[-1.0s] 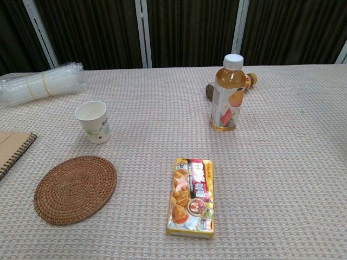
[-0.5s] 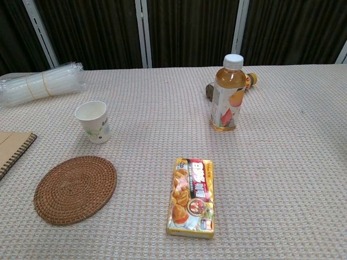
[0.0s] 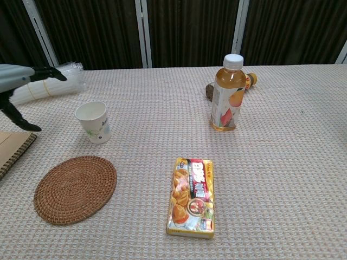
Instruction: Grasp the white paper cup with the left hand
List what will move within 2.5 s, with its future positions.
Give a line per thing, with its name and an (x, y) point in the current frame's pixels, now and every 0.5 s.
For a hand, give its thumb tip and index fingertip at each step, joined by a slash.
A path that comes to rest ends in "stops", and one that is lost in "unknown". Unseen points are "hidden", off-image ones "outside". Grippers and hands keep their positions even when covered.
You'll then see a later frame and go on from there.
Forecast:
white paper cup: (94, 122) (94, 123) (94, 122) (92, 120) (76, 136) (69, 158)
left robot hand: (40, 129)/(66, 80) (79, 138)/(99, 96) (91, 135)/(103, 104) (91, 133)/(102, 103) (72, 152)/(92, 117) (63, 175)/(96, 122)

